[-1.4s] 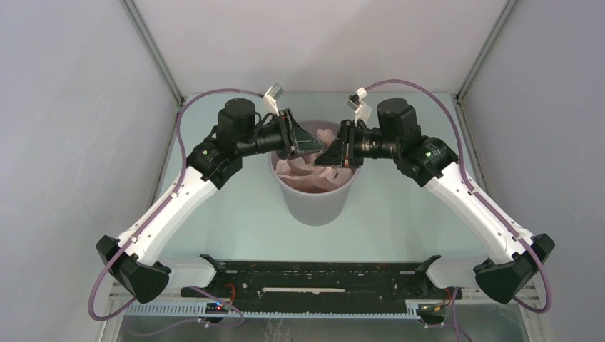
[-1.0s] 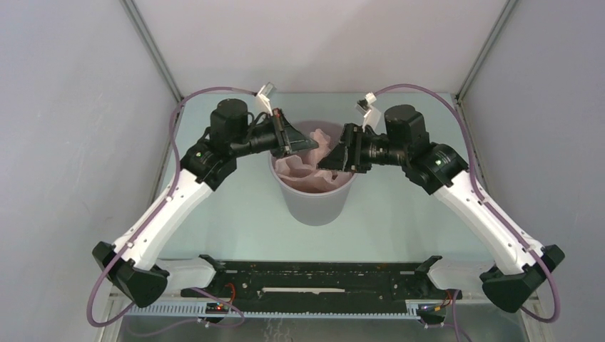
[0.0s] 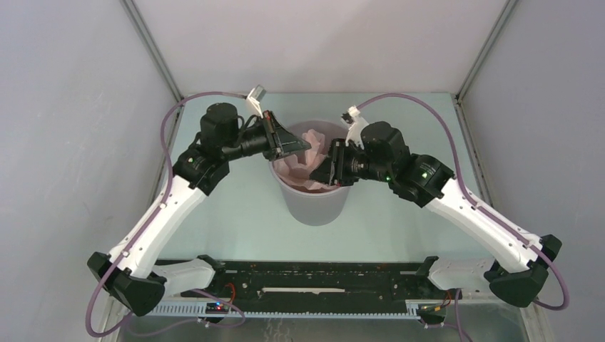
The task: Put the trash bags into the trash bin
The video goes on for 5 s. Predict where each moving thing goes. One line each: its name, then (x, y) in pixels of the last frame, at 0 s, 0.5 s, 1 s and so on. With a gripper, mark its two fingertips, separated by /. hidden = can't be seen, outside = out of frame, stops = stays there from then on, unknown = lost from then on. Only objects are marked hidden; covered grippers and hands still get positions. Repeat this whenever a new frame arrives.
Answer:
robot's left gripper: (310, 145)/(310, 145) (267, 132)/(267, 132) (243, 119)/(245, 118) (251, 152)/(268, 143) (295, 155)/(318, 155) (294, 148)/(294, 148) (263, 169)/(263, 169) (268, 180)/(268, 180) (277, 184)/(279, 183) (246, 187)/(263, 179) (237, 151)/(259, 144)
robot's right gripper: (311, 175)/(318, 174) (352, 180)/(352, 180) (368, 191)/(368, 191) (359, 189)/(359, 189) (361, 188)/(361, 188) (368, 192)/(368, 192) (374, 196)/(374, 196) (376, 198)/(376, 198) (370, 194)/(372, 193) (377, 200)/(397, 191) (354, 184)/(372, 170)

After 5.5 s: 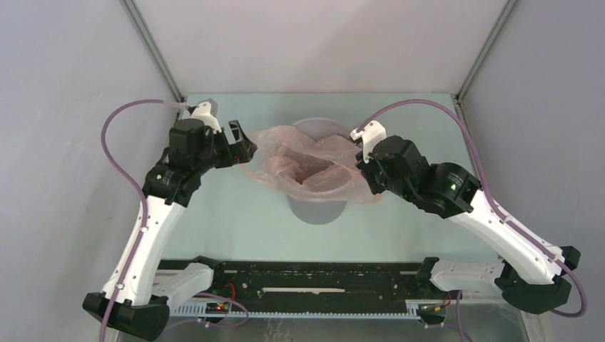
pink translucent trash bag: (312, 164) (312, 164) (312, 164) (313, 164) (317, 164) (318, 162) (319, 159) stops
robot's left gripper: (229, 150)/(254, 146) (228, 150)/(253, 144) (231, 149)/(253, 139) (237, 151)/(257, 141) (250, 147)/(260, 141) (259, 137)/(259, 137) (263, 139)/(263, 139) (269, 153)/(269, 153) (273, 161)/(273, 161) (272, 166)/(272, 166) (272, 172)/(272, 172)
robot's right gripper: (363, 172)/(365, 171) (356, 188)/(371, 175) (352, 187)/(362, 178) (359, 179)/(359, 179) (371, 161)/(371, 161) (372, 148)/(372, 148) (376, 137)/(376, 137) (361, 129)/(361, 129) (362, 141)/(362, 141) (360, 158)/(360, 158) (359, 148)/(369, 153)

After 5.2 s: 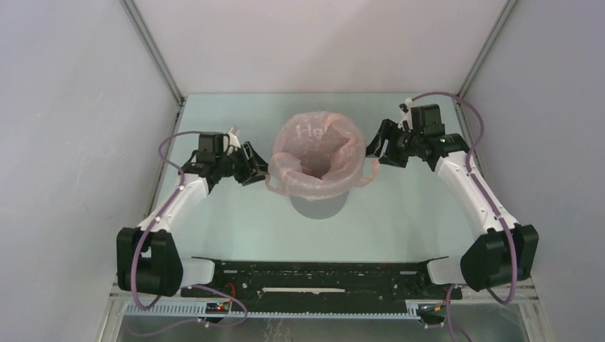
robot's left gripper: (266, 177)/(274, 170) (269, 192)/(275, 188) (279, 203)/(281, 202) (281, 209)/(294, 202) (264, 202)/(284, 196) (249, 204)/(270, 199) (245, 195)/(266, 191) (237, 188)/(260, 185) (238, 190)/(261, 187) (239, 189)/(262, 186) (253, 180)/(273, 175)
robot's right gripper: (363, 154)/(379, 161) (367, 176)/(376, 180) (368, 189)/(373, 191) (376, 171)/(396, 176) (324, 133)/(347, 129) (328, 158)/(348, 153) (308, 159)/(330, 153) (301, 181)/(323, 176) (307, 175)/(330, 169) (302, 190)/(323, 184) (300, 174)/(323, 170)

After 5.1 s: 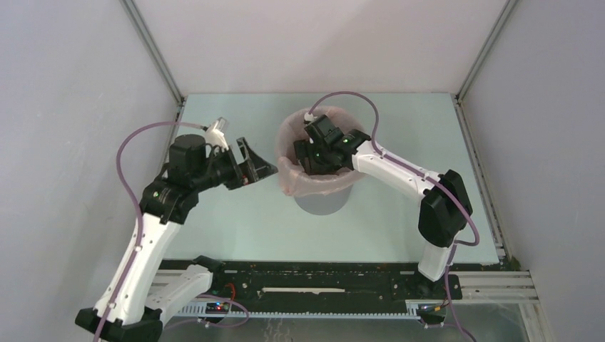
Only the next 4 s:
pink translucent trash bag: (320, 152) (321, 152) (322, 152) (322, 152) (311, 144) (286, 126) (254, 104) stops
grey trash bin: (321, 160) (322, 160) (322, 160) (322, 160) (311, 153) (286, 137) (256, 116) stops
robot's left gripper: (258, 175)/(276, 169) (274, 173)/(292, 166) (265, 172)/(285, 166) (253, 169)/(273, 165) (247, 163)/(268, 159) (224, 169)/(248, 167) (222, 171)/(246, 168) (236, 149)/(260, 146) (190, 118)/(218, 113)
robot's right gripper: (300, 174)/(323, 169) (300, 161)/(324, 157) (321, 131)/(349, 129) (359, 204)/(383, 197) (334, 220)/(352, 206) (293, 185)/(311, 170) (263, 158)/(283, 150) (337, 178)/(366, 172) (457, 148)/(480, 146)

